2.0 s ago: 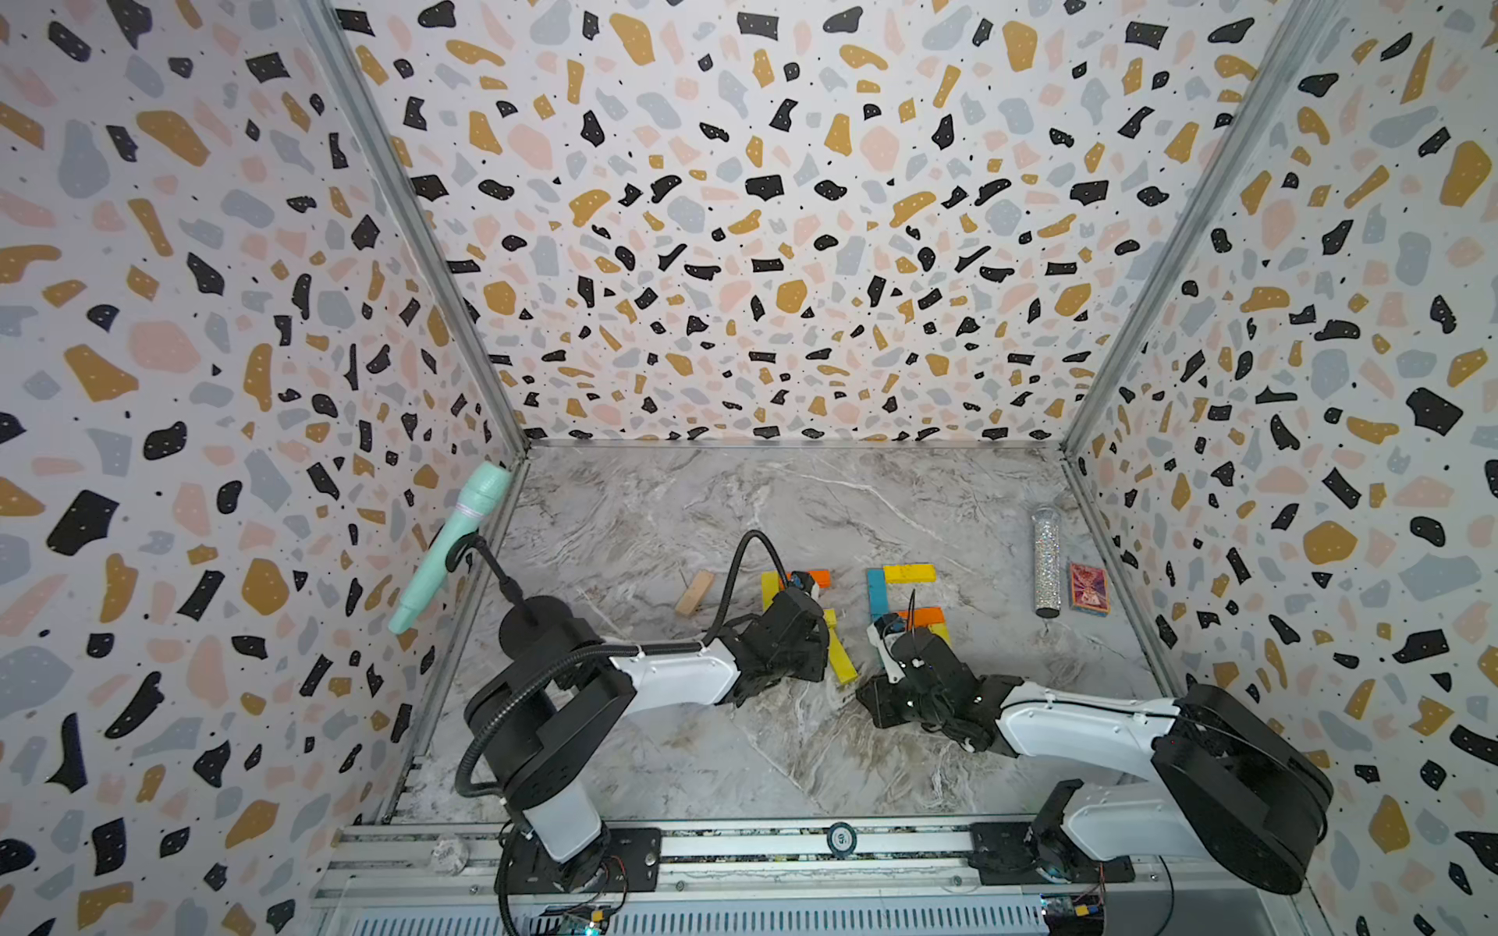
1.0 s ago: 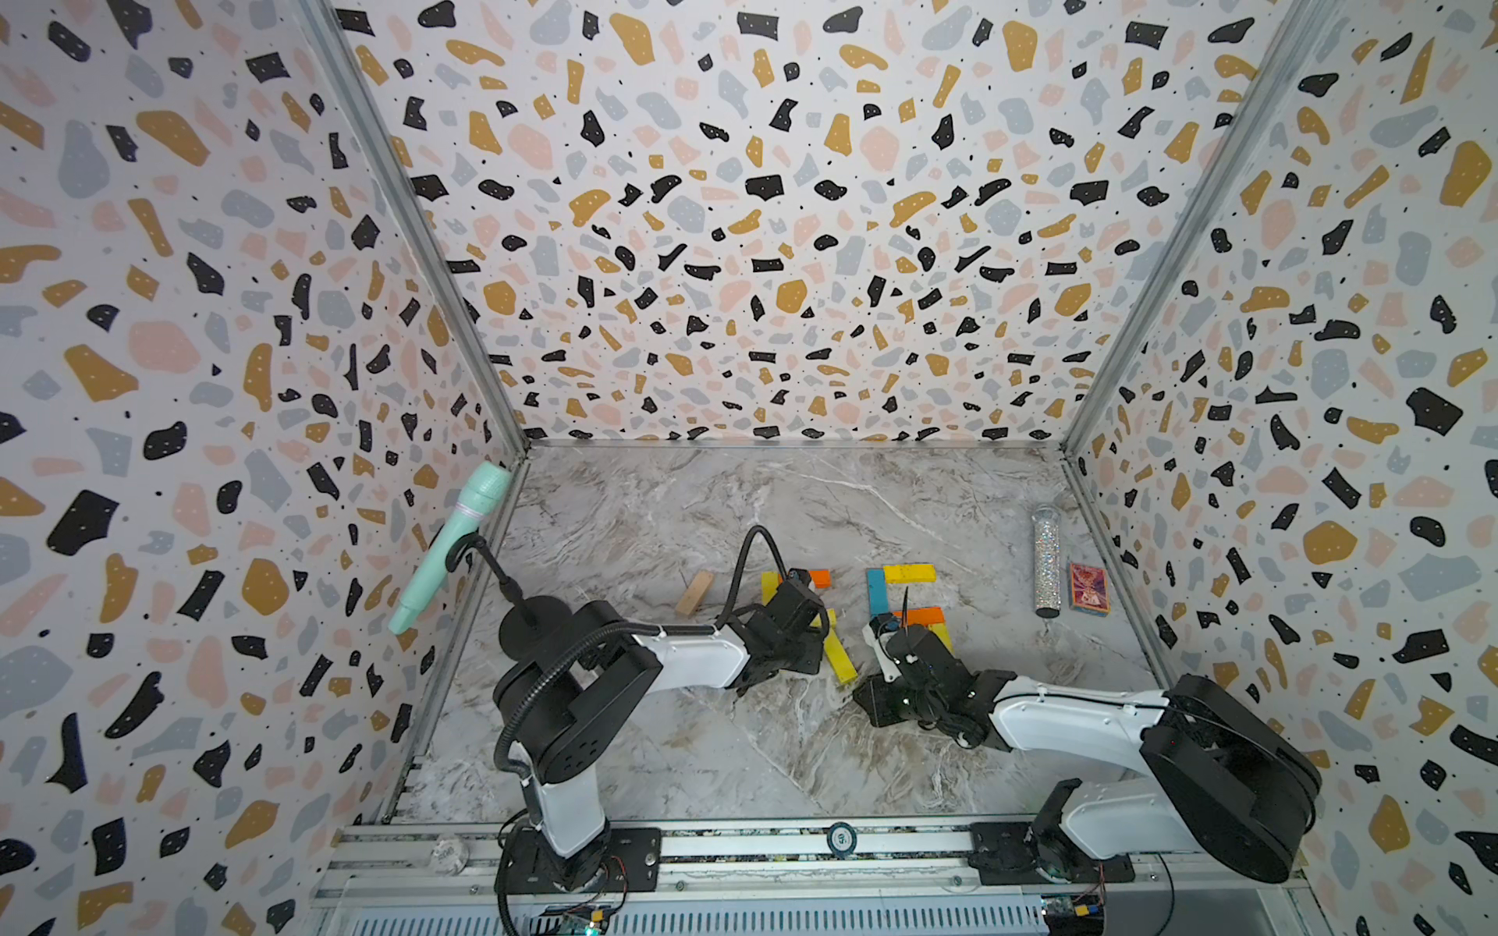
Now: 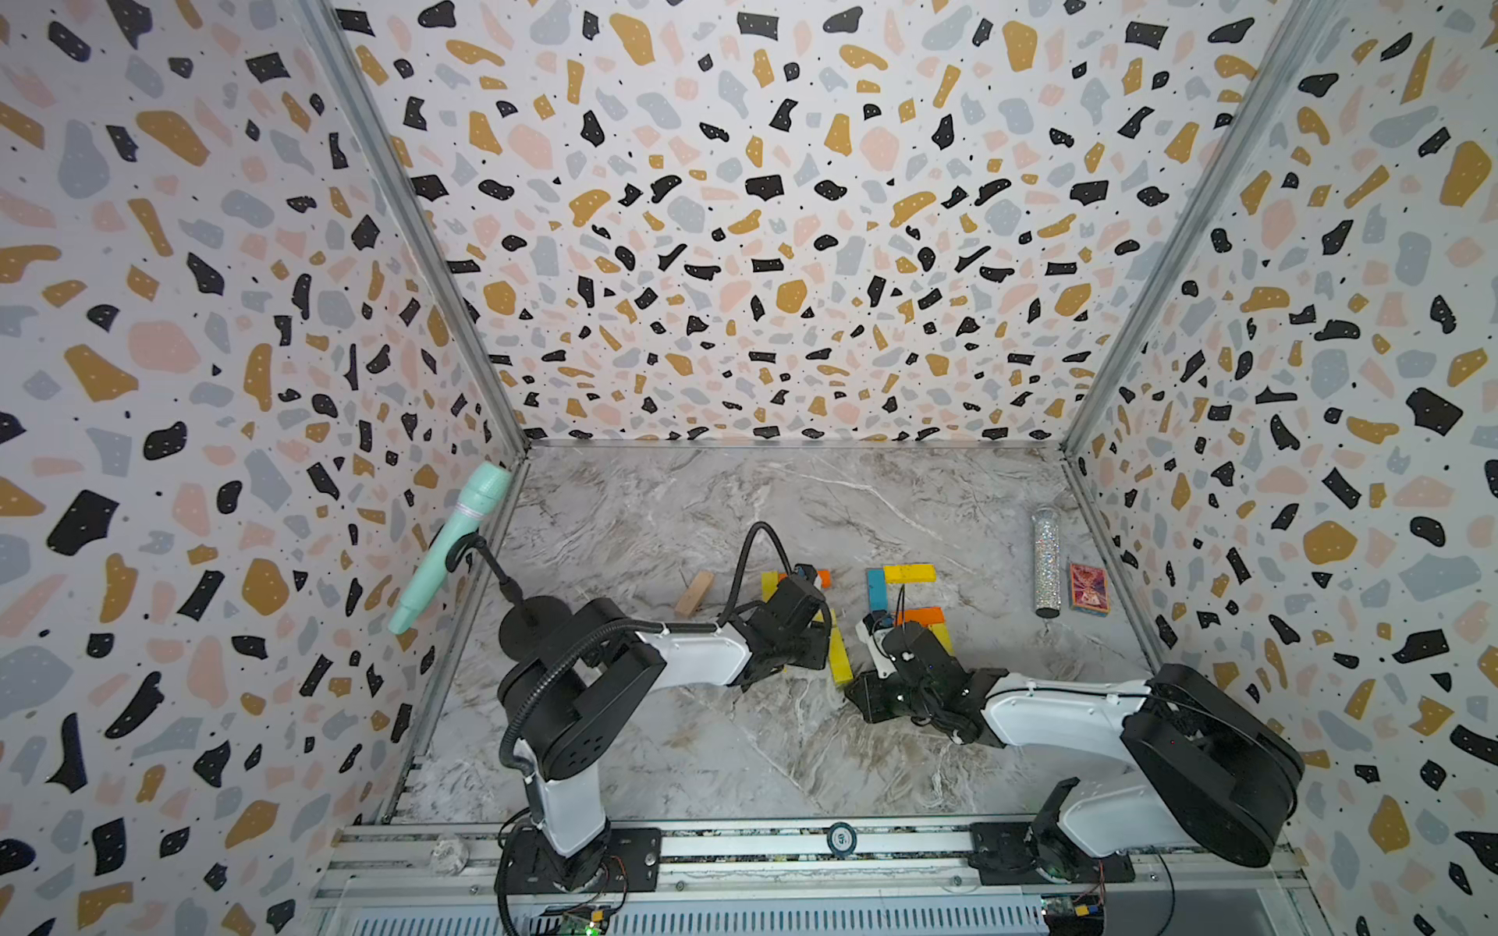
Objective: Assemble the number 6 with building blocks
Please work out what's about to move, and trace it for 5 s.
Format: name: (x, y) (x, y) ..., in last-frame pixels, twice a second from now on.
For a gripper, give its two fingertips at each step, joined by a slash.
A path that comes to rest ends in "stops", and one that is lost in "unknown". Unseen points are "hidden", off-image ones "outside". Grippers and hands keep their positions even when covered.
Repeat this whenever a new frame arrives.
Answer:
robot's left gripper: (819, 639)/(820, 640) (809, 608)/(810, 608) (759, 599)/(760, 599) (744, 600)/(745, 600) (720, 600)/(721, 600) stops
robot's right gripper: (846, 692)/(853, 690) (843, 691)/(850, 689) (839, 688)/(846, 687) (837, 690)/(844, 688) (851, 687)/(858, 685) (853, 669)/(859, 668) (854, 672)/(860, 671) (850, 662)/(855, 661) (849, 661)/(854, 660) (850, 659)/(855, 658) (848, 645)/(854, 644)

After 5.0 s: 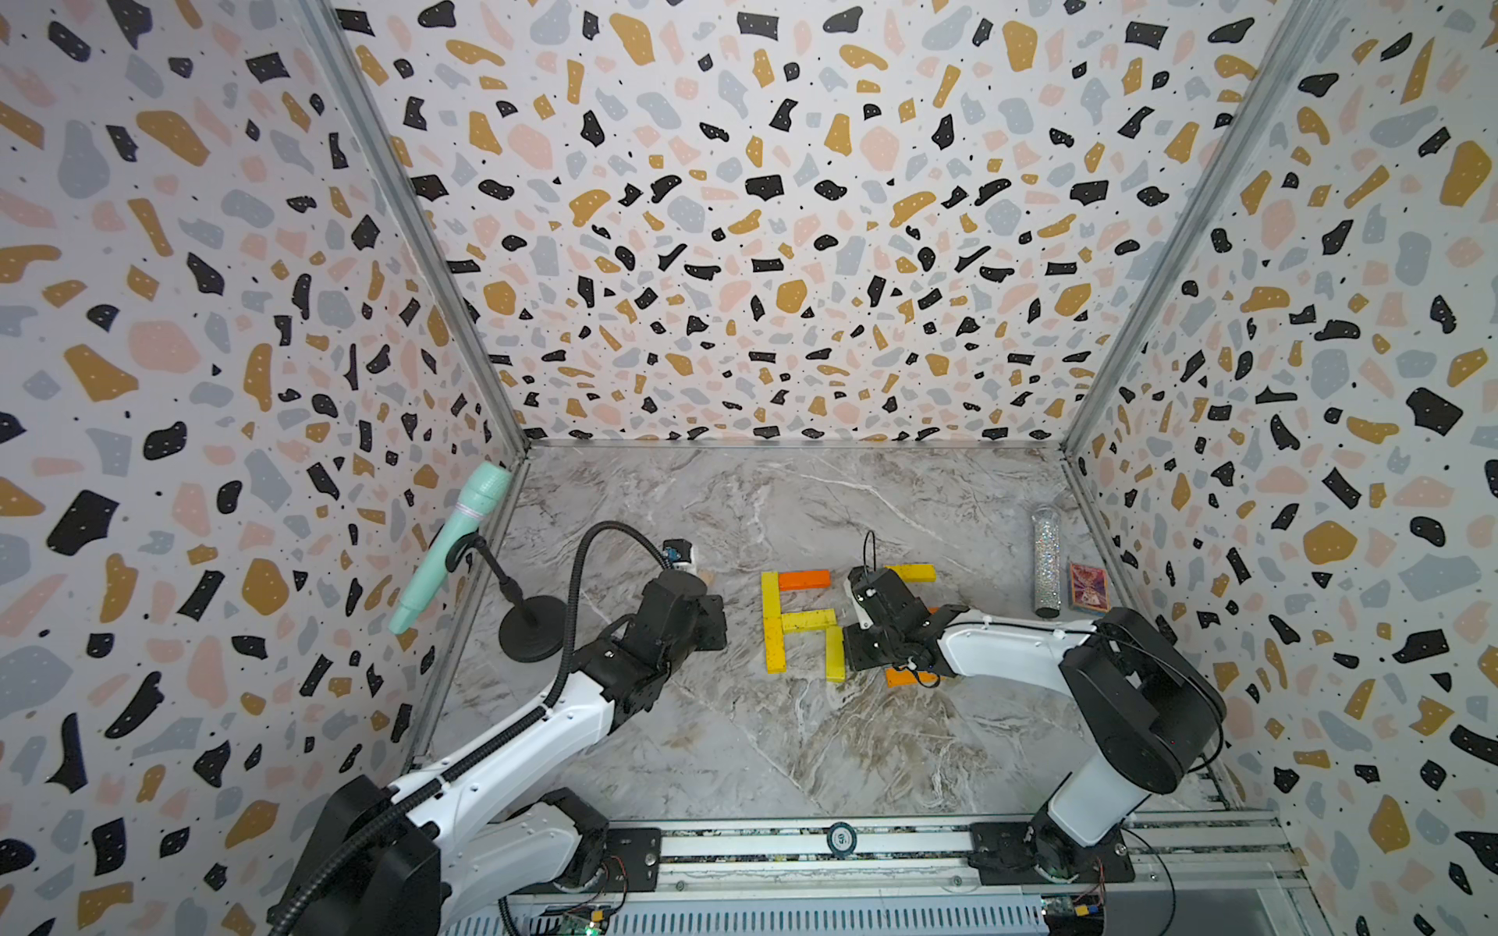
natural wood block: (695, 592) (695, 592) (695, 592) (695, 592) (695, 592) hidden hidden hidden (707, 632) (743, 667) (782, 707)
robot's left gripper: (710, 601)/(711, 601) (710, 601)/(711, 601) (707, 600)/(708, 600) (643, 570)/(704, 561) (569, 551)/(632, 528) (582, 562)/(642, 540) (582, 564)/(641, 541) (575, 541)/(635, 517) (574, 513)/(635, 491) (623, 577)/(675, 561) (682, 647)/(703, 641)
robot's right gripper: (849, 645)/(854, 644) (847, 643)/(852, 642) (844, 642)/(849, 641) (818, 606)/(840, 600) (698, 609)/(731, 594) (679, 606)/(715, 591) (643, 602)/(676, 584) (654, 599)/(674, 586) (676, 623)/(688, 612) (746, 679)/(755, 663) (779, 718)/(785, 701)

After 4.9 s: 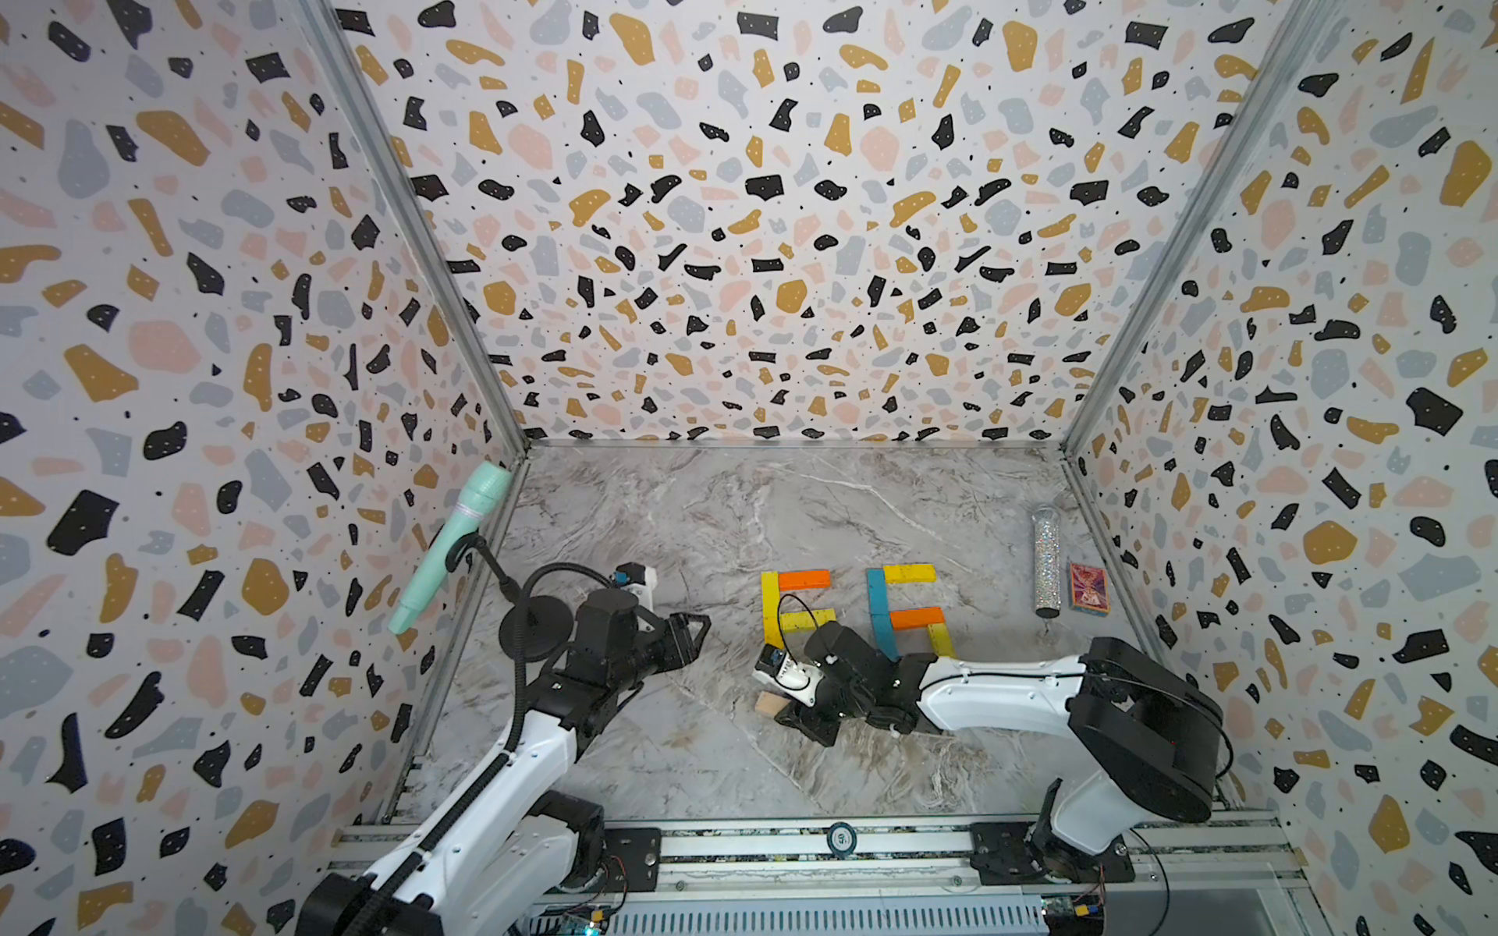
robot's left gripper: (676, 629)/(704, 622) (701, 669)/(717, 664) (718, 692)/(721, 691) (736, 704)/(738, 703) (746, 711)/(748, 711) (754, 709)/(755, 709) (757, 705)/(759, 705) (751, 700)/(752, 700) (756, 707)/(757, 707) (764, 698)/(765, 698) (753, 686)/(754, 686)
robot's right gripper: (778, 719)/(785, 701) (776, 727)/(787, 697) (777, 690)/(786, 681) (783, 744)/(789, 739) (789, 737)/(796, 731) (791, 721)/(801, 716) (787, 723)/(796, 718) (785, 720)/(794, 715) (787, 712)/(797, 708) stops

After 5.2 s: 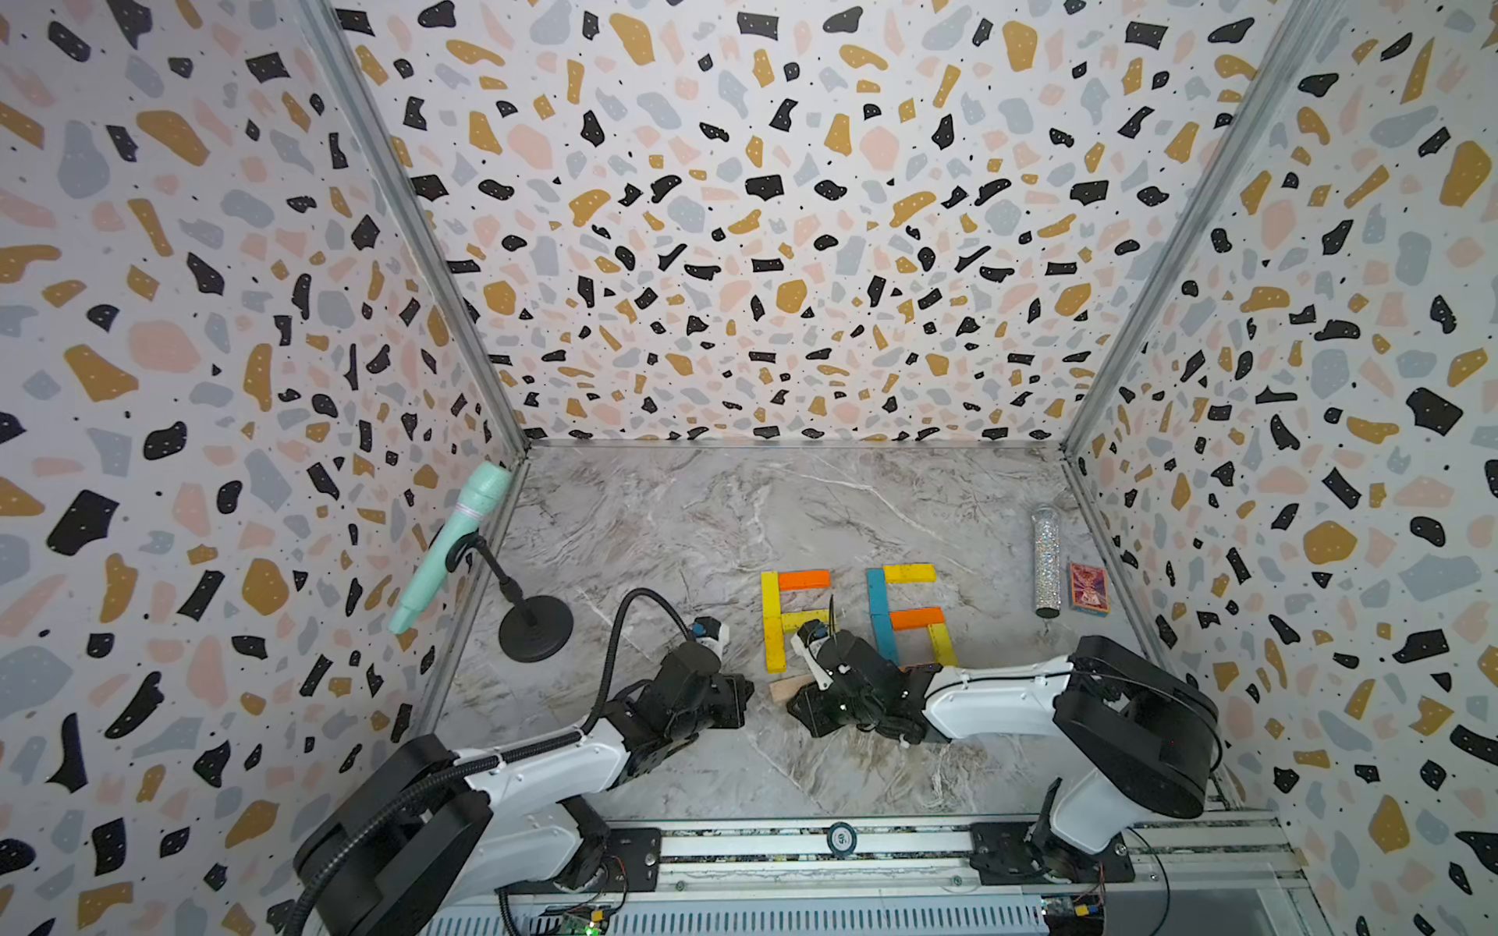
robot's right gripper: (790, 706)/(799, 702) (791, 699)/(800, 695) (791, 703)/(800, 699) (781, 700)/(791, 695) (781, 698)/(790, 693) (843, 658)/(853, 656) (837, 664)/(854, 660) (832, 672)/(849, 669) (828, 672)/(845, 669) (825, 675)/(843, 671) (831, 661)/(852, 657)

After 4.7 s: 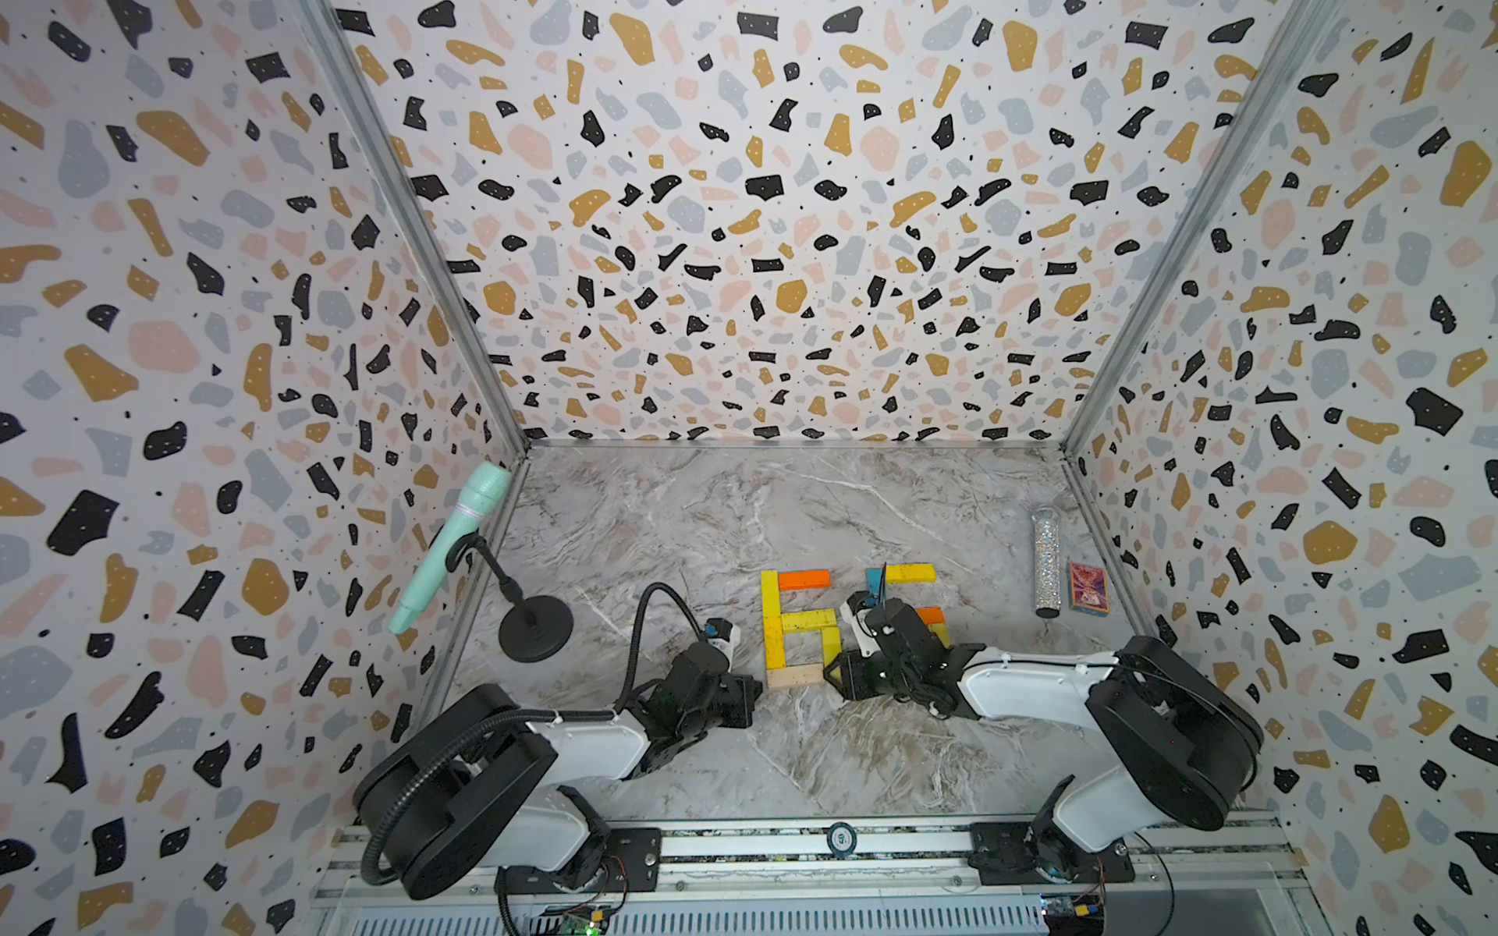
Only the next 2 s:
robot's left gripper: (757, 689)/(757, 689) (756, 687)/(757, 687) (734, 641)/(737, 641) (530, 630)/(593, 599) (544, 608)/(606, 588)
robot's right gripper: (825, 674)/(844, 670) (831, 650)/(853, 647) (831, 622)/(854, 616) (987, 573)/(1041, 581) (975, 584)/(1031, 585)

